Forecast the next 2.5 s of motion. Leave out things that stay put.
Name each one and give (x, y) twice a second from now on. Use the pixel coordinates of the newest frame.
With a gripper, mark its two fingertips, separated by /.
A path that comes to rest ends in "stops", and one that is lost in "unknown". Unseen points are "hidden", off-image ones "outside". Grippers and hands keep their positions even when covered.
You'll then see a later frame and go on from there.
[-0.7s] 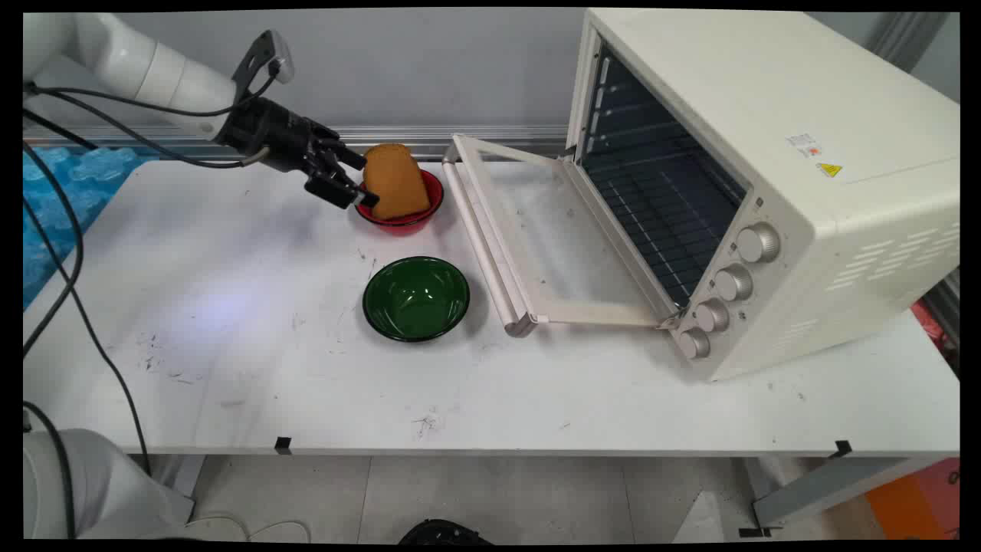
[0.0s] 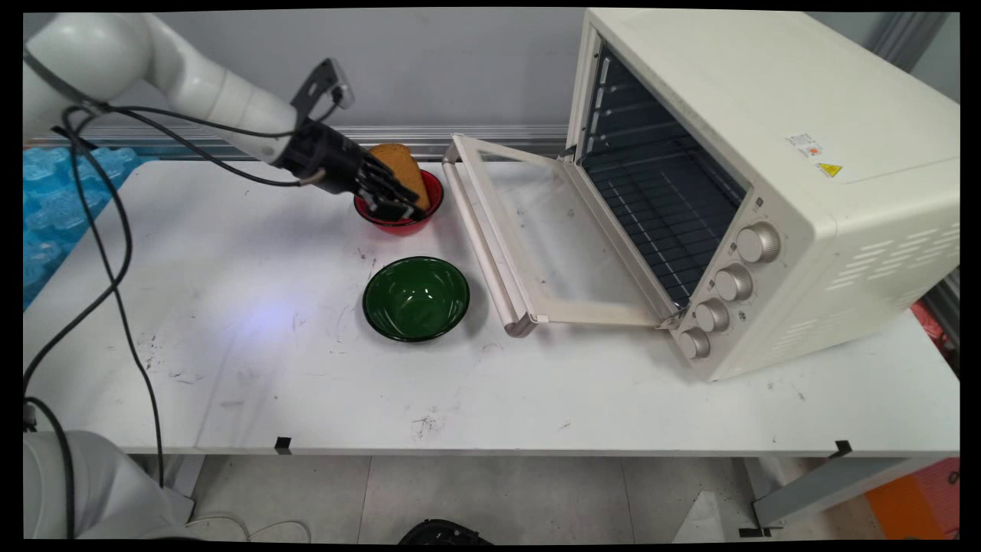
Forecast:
glass oven door with handle: (546, 238) (546, 238) (546, 238) (546, 237) (552, 228) (564, 208)
black robot gripper: (414, 218)/(425, 213) (427, 228)/(443, 222) (451, 240)/(466, 234) (468, 248)/(485, 241) (480, 240)/(499, 232) (503, 208)/(521, 201)

